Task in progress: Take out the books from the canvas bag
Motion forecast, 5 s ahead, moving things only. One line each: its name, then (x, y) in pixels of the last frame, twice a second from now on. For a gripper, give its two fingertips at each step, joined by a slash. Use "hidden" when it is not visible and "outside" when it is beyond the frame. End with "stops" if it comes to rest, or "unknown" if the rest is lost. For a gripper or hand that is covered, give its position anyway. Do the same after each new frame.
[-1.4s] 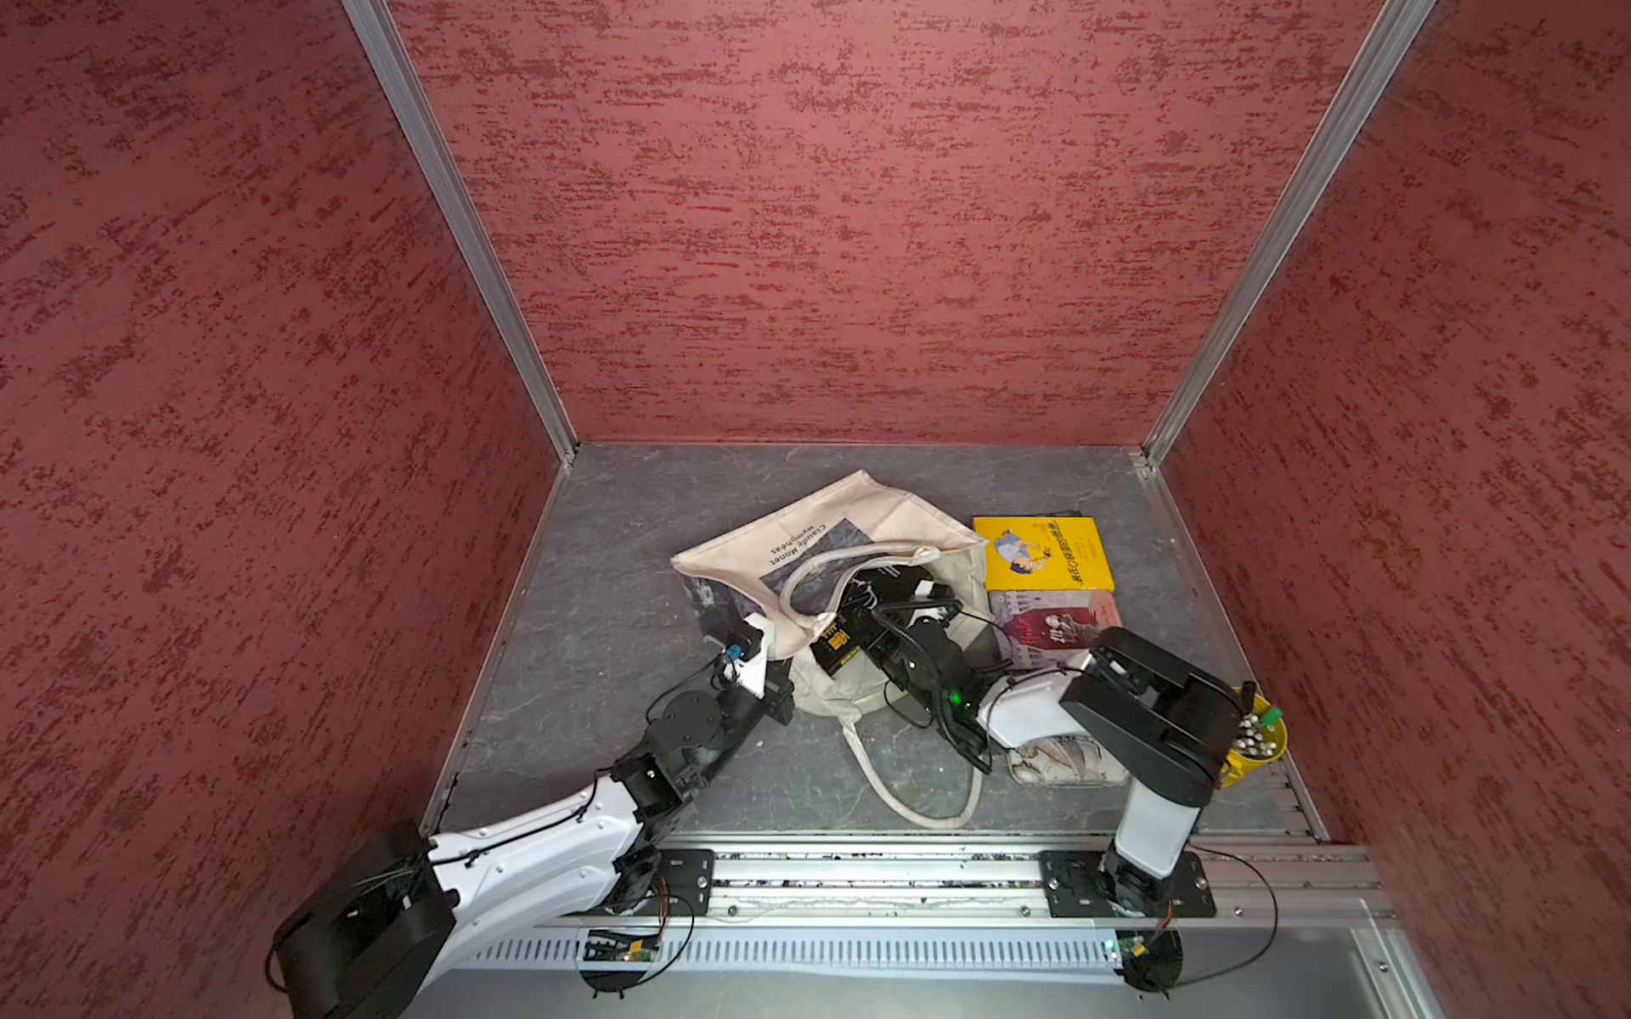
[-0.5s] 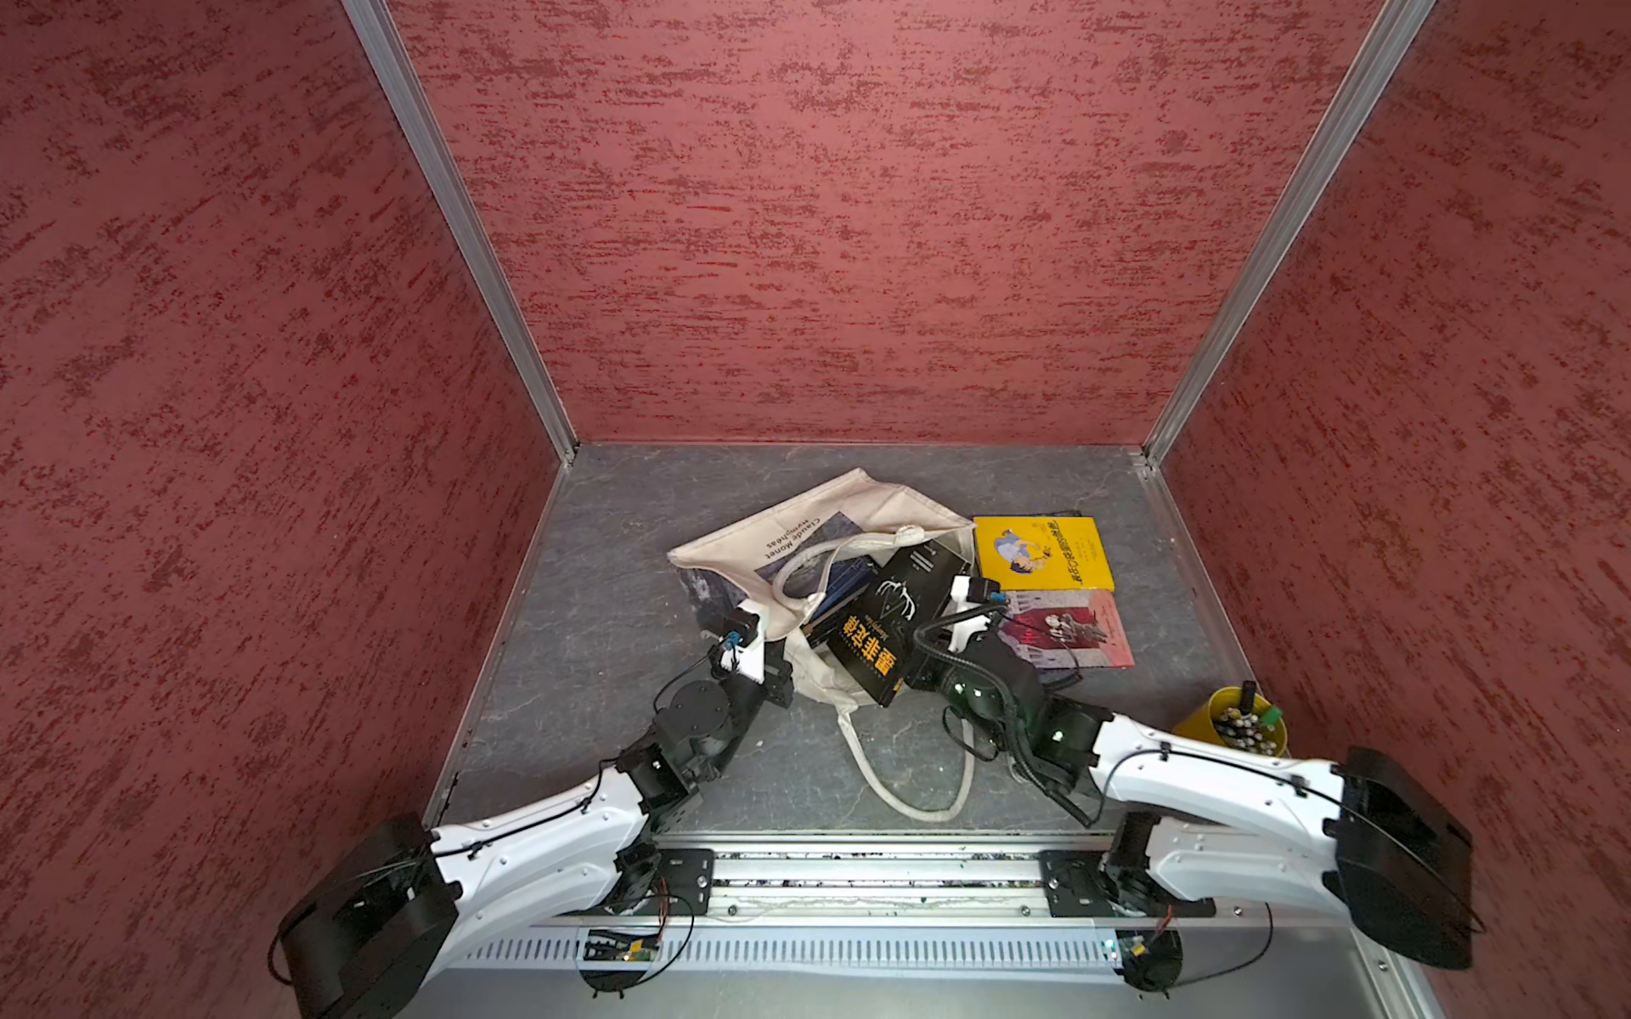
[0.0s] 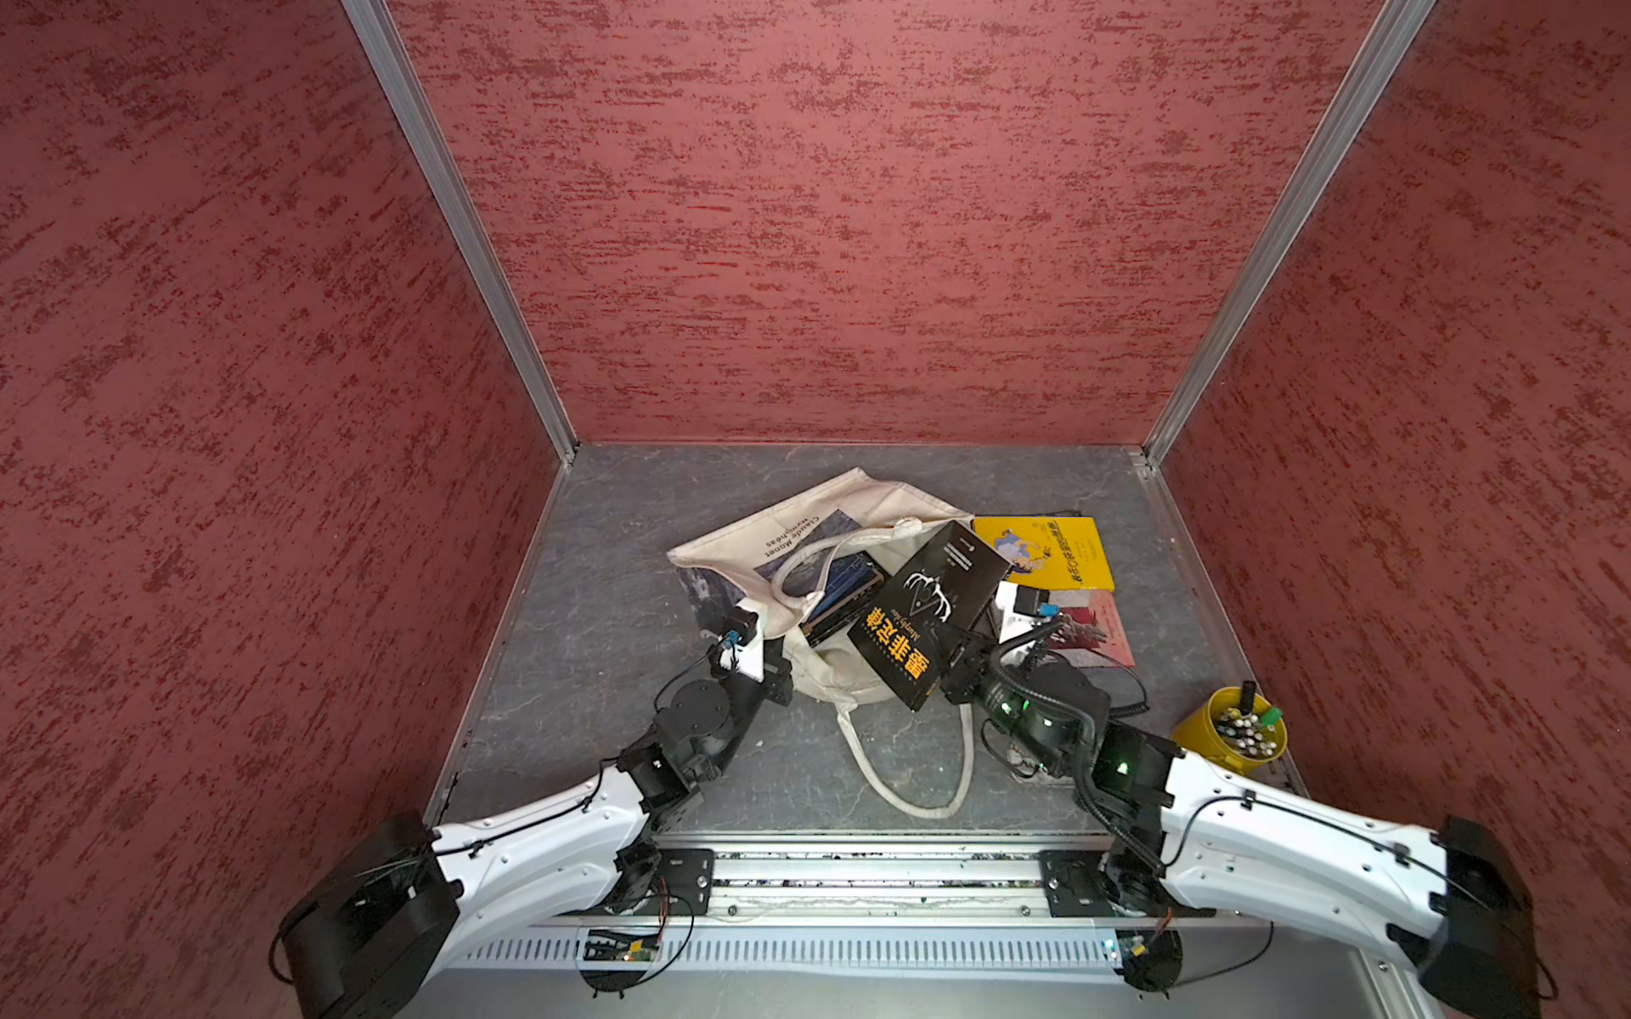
black book with orange title: (930, 611) (996, 605) (1062, 599) (1084, 605) (1077, 620) (1070, 634) (1068, 637) (1068, 642) (1065, 634) stops
robot's right gripper: (924, 625)/(930, 625) (998, 600)/(1002, 602) (1058, 606)/(1063, 611) (1069, 623)/(1074, 629) (1058, 628)/(1060, 634) (1060, 644)/(1062, 650) (1062, 629)/(1069, 658) (1066, 625)/(1071, 677) (1065, 614)/(1075, 669) (1055, 613)/(1072, 666) (1041, 611)/(1064, 663)

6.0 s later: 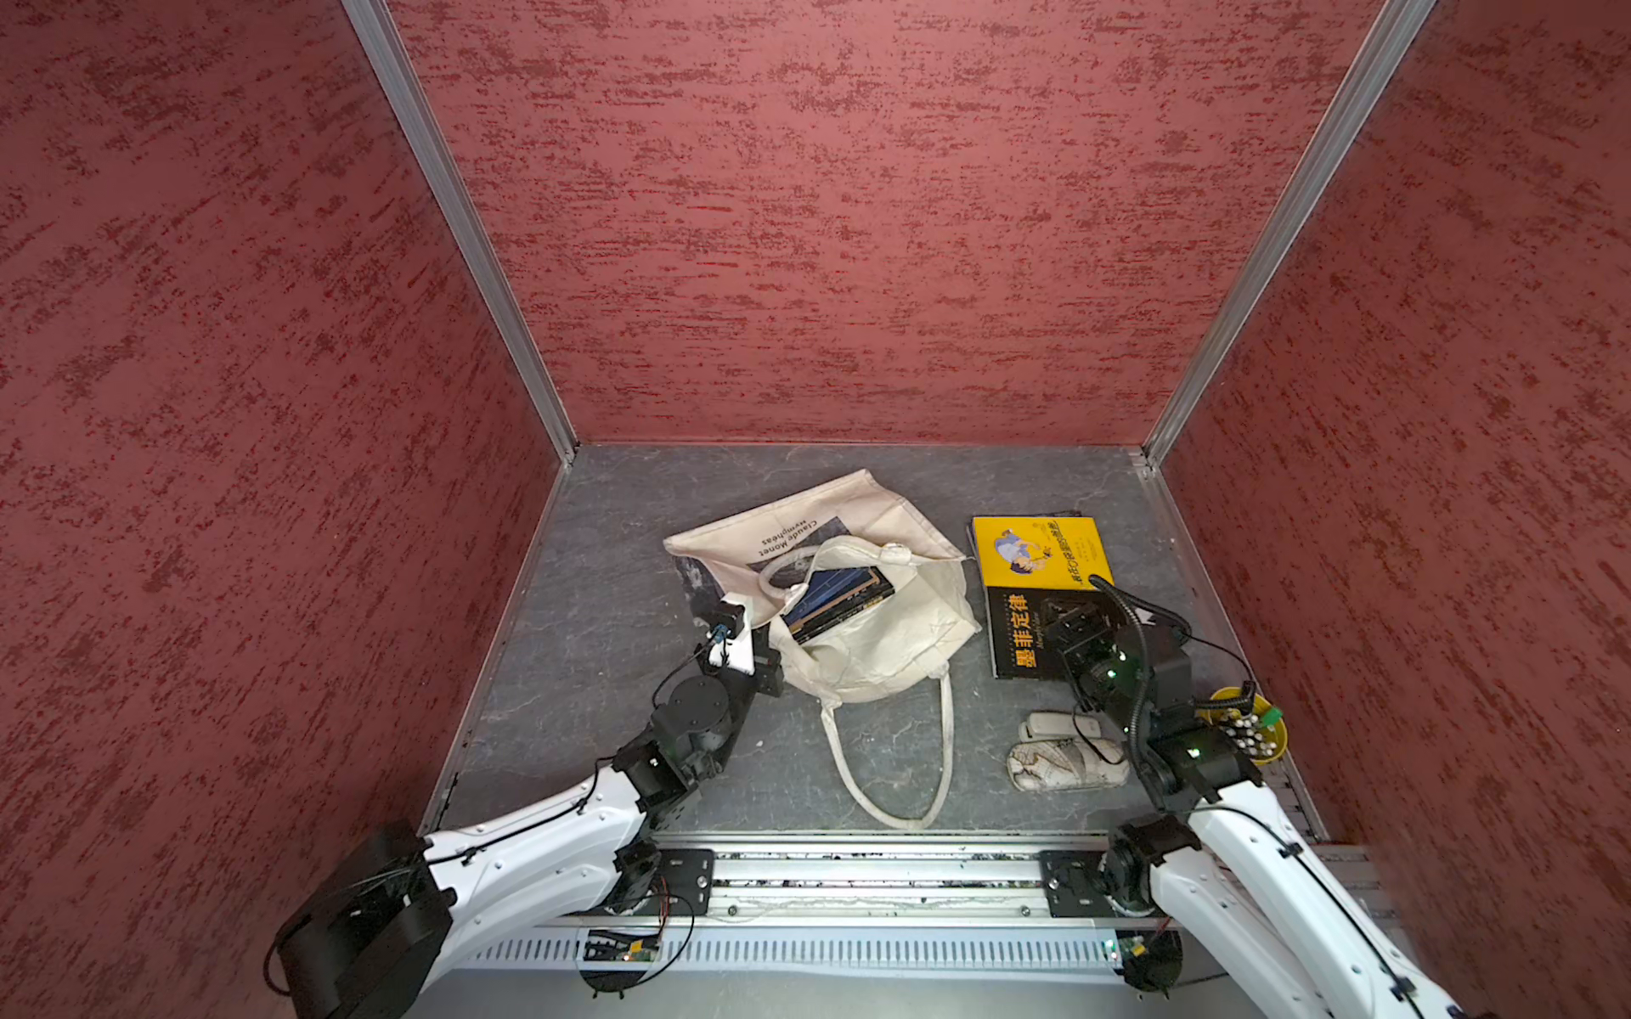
robot's right gripper: (1043, 603)/(1066, 652) (980, 609)/(1005, 644) (911, 633)/(941, 658) (873, 644)/(904, 666) (836, 632)/(860, 649) (814, 602)/(834, 617) (815, 580)/(831, 594) (813, 580)/(827, 593) (811, 567)/(826, 581) (826, 569)/(830, 574) (867, 593)/(873, 602)

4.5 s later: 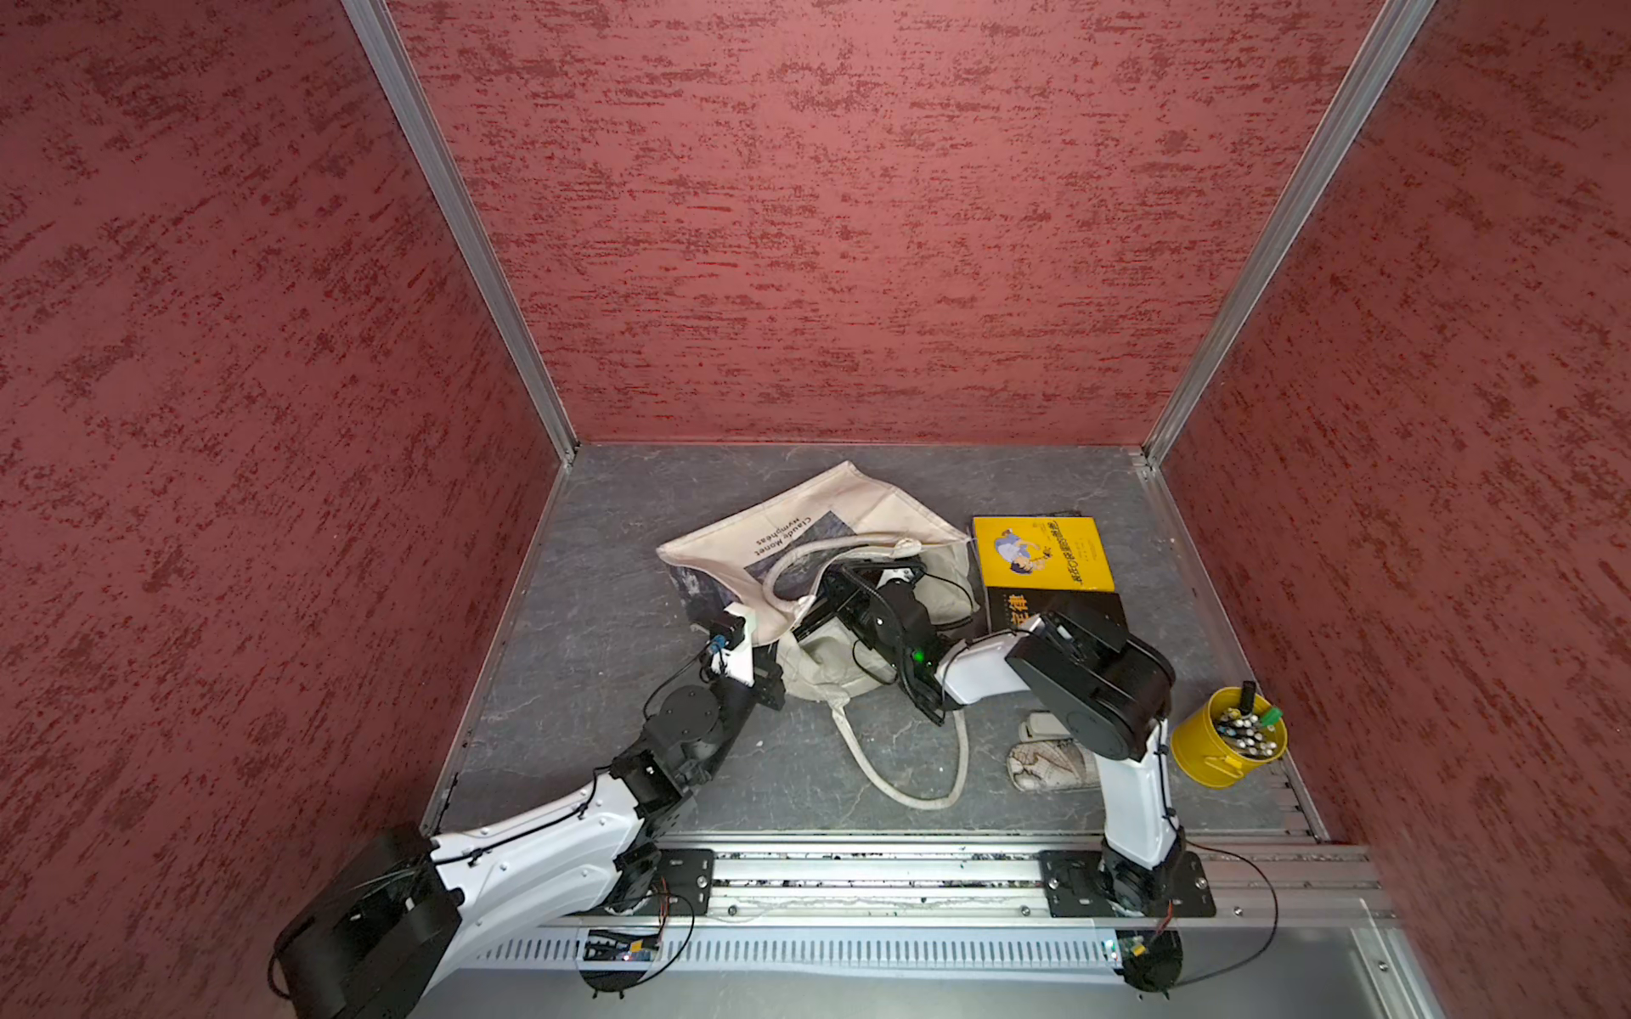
navy book with yellow label: (828, 576) (846, 594) (846, 594) (846, 594) (846, 594) (845, 592) (848, 590) (867, 591) (890, 591) (971, 558) (1068, 529)
robot's right gripper: (828, 570)/(832, 575) (866, 593)/(873, 604) (859, 604)/(870, 620) (834, 606)/(844, 620) (820, 587)/(829, 602) (821, 560)/(828, 572) (847, 579)/(848, 581) (874, 592)/(877, 593) (890, 603)/(892, 603) (963, 567)/(966, 568) (1071, 523)/(1074, 526)

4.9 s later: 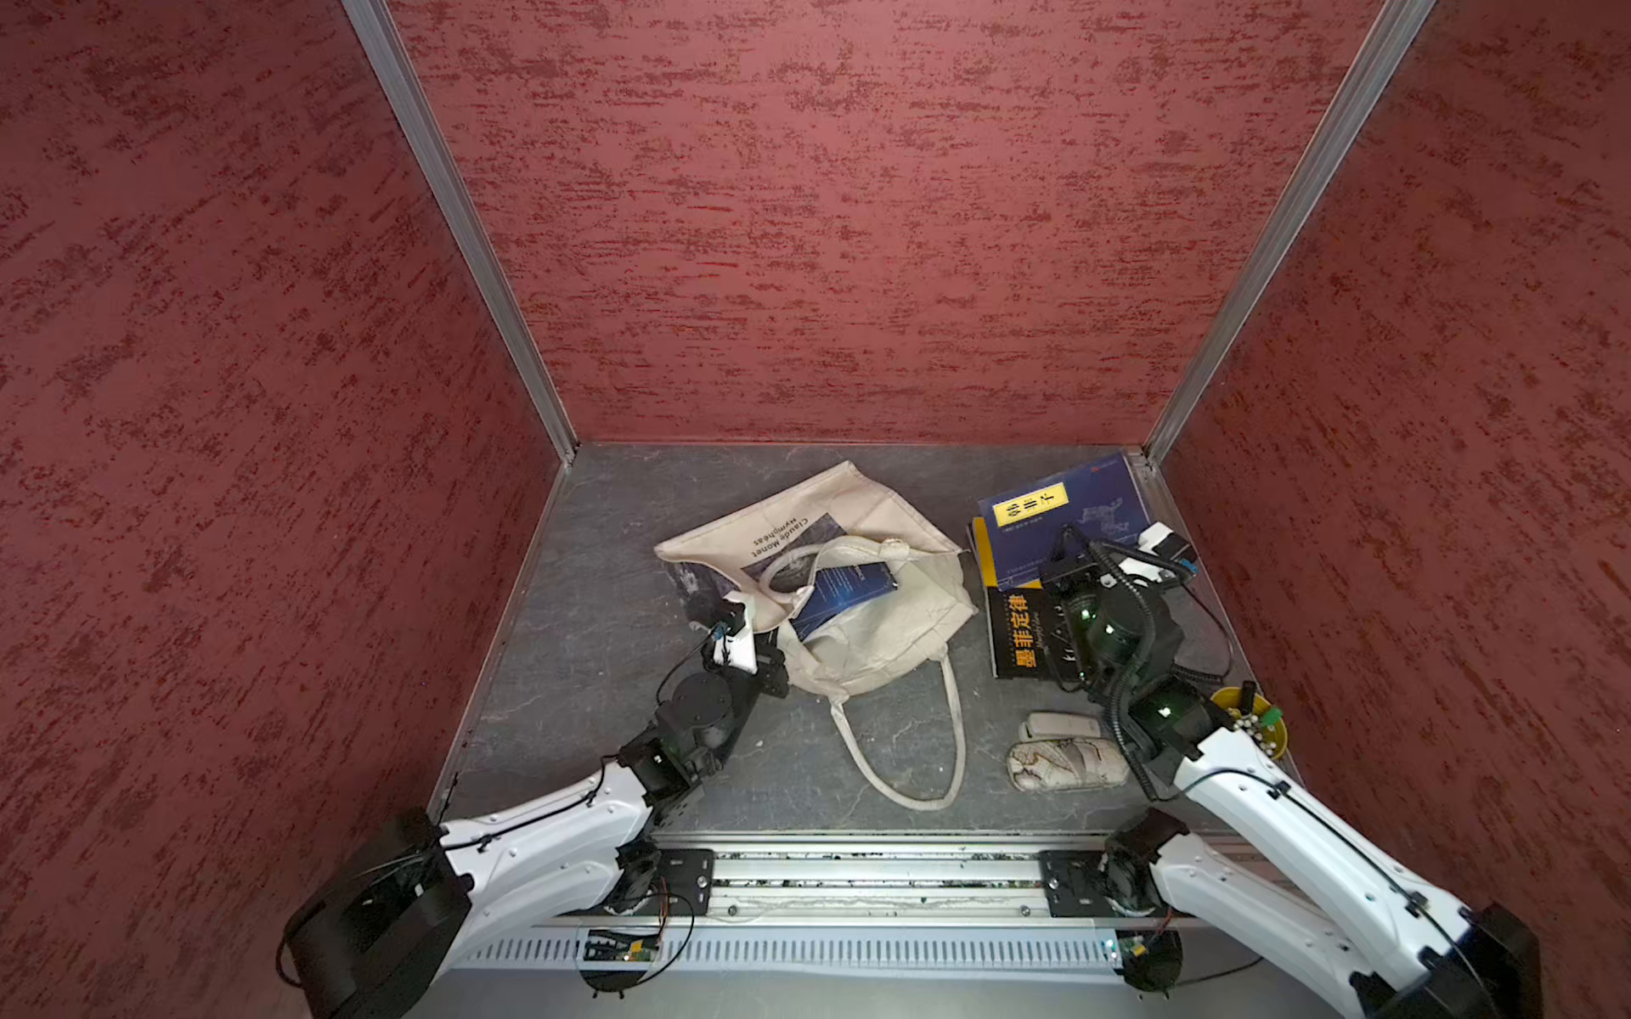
navy book with yellow label: (1068, 522) (1068, 555) (1045, 558) stops
robot's right gripper: (1060, 527)/(1063, 530) (1066, 558)/(1068, 561) (1052, 560)/(1053, 564) (1047, 540)/(1050, 552) (1038, 529)/(1047, 576) (1042, 512)/(1066, 544) (951, 556)/(985, 555) (931, 590)/(961, 582) (896, 602)/(927, 598) (849, 636)/(880, 639) (830, 623)/(857, 629)

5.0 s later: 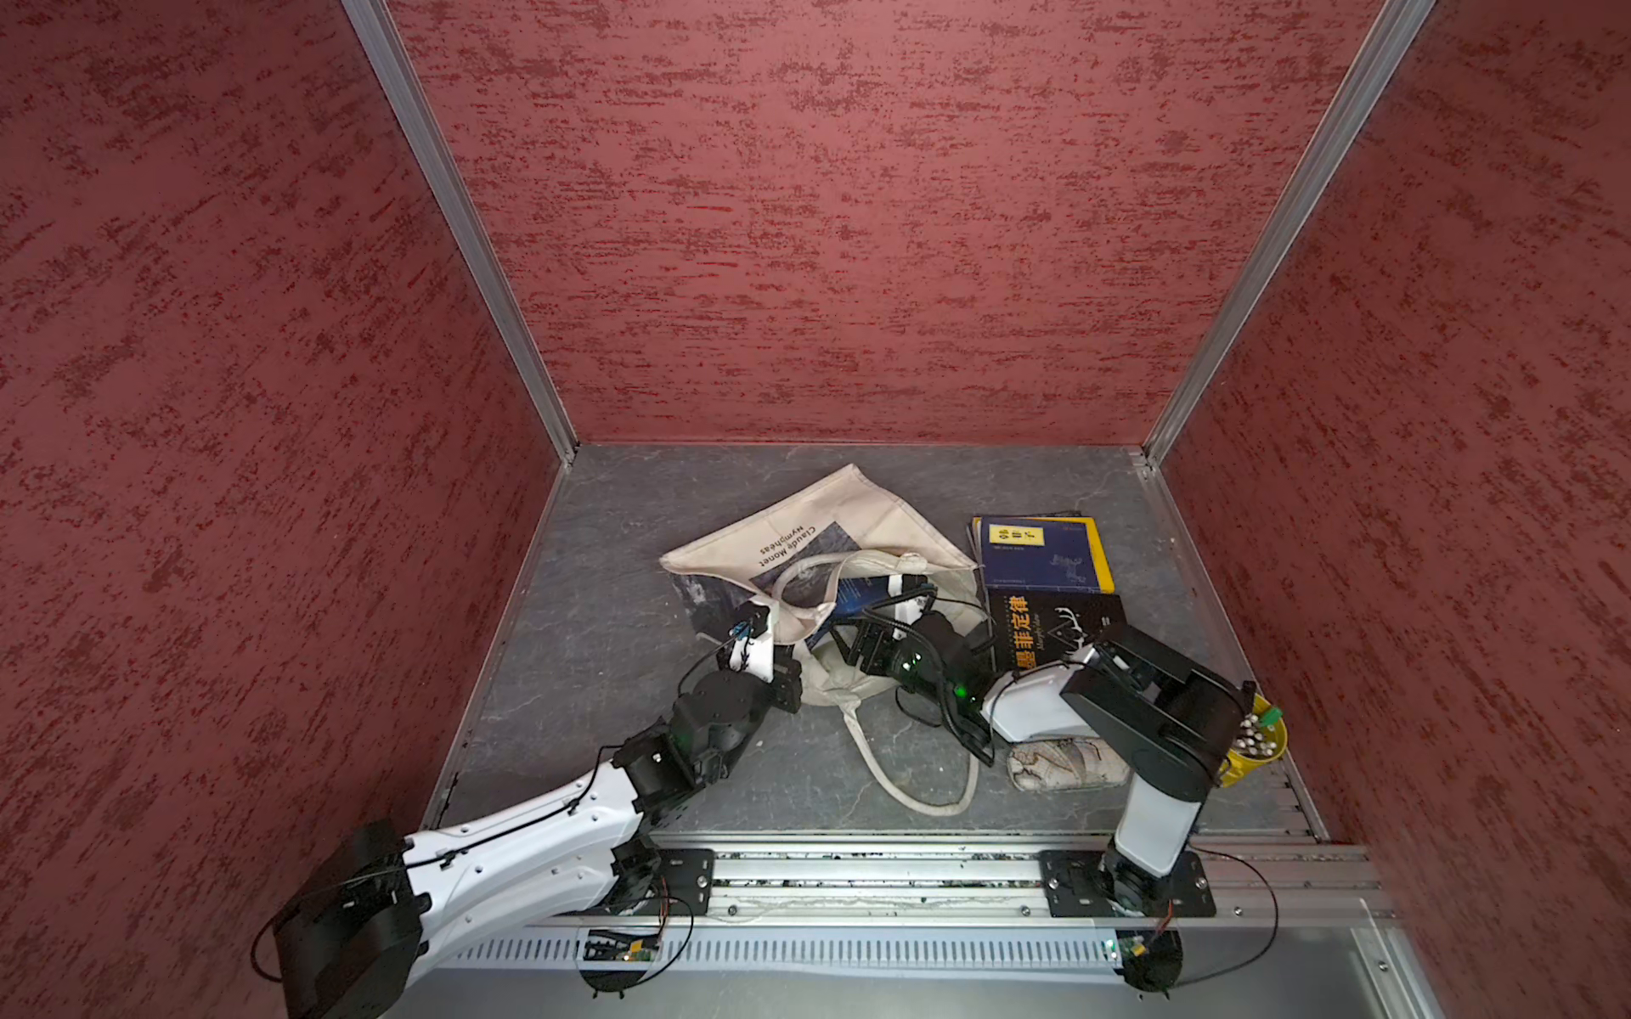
blue book with white barcode: (854, 588) (854, 588) (854, 588) (852, 586) (850, 582) (847, 581) (844, 582) (841, 583) (855, 607) (870, 631) (928, 590)
robot's left gripper: (797, 625)/(798, 625) (797, 634)/(798, 635) (800, 642)/(801, 643) (792, 640)/(793, 640) (802, 643)/(803, 644) (802, 642)/(803, 643) (801, 641)/(802, 642) (774, 625)/(775, 625) (754, 622)/(756, 622) stops
robot's right gripper: (830, 623)/(857, 629) (829, 618)/(855, 624) (838, 610)/(856, 620) (844, 605)/(858, 614) (841, 585)/(854, 594) (828, 560)/(841, 572) (830, 559)/(834, 564) (851, 557)/(854, 559) (883, 584)/(886, 586) (887, 620)/(890, 619) (953, 595)/(955, 593)

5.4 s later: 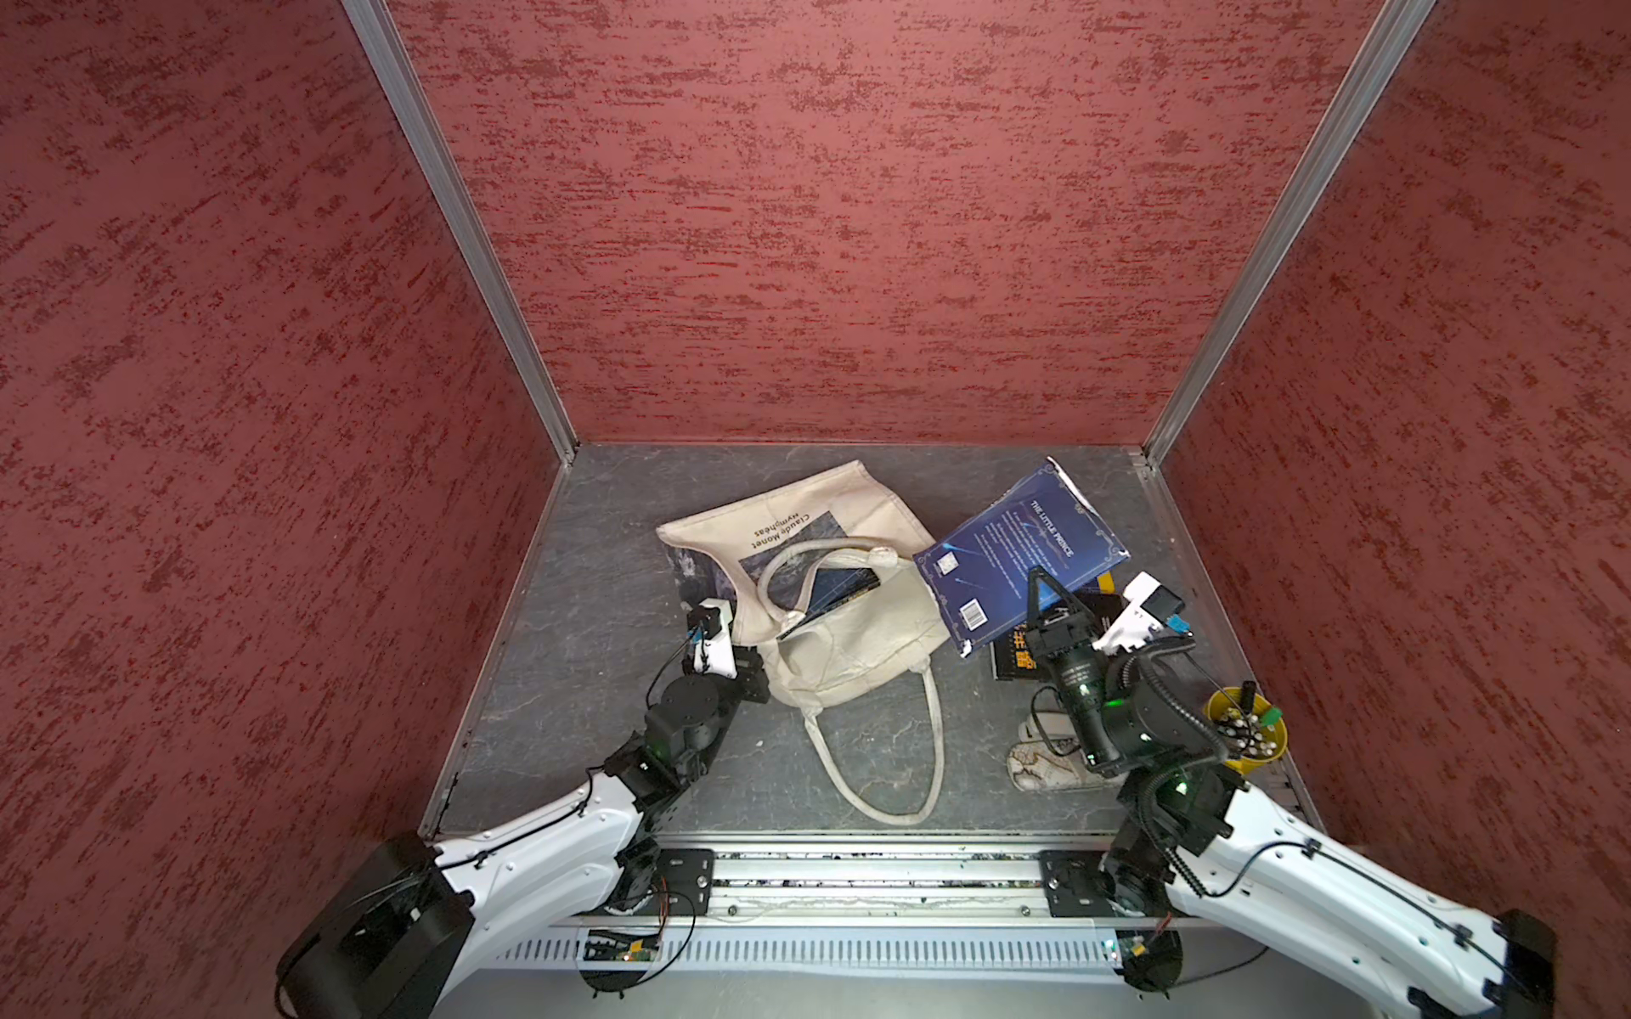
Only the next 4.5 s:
blue book with white barcode: (1022, 555) (1063, 548) (1093, 559) (1097, 565) (1072, 563) (1060, 556) (1049, 557) stops
robot's right gripper: (1032, 571)/(1034, 573) (1074, 561)/(1076, 564) (1088, 574)/(1089, 577) (1102, 567)/(1103, 571) (1087, 569)/(1087, 573) (1080, 556)/(1079, 560) (1066, 557)/(1065, 575) (1058, 540)/(1055, 587) (1041, 551)/(1045, 599) (1042, 548)/(1051, 600)

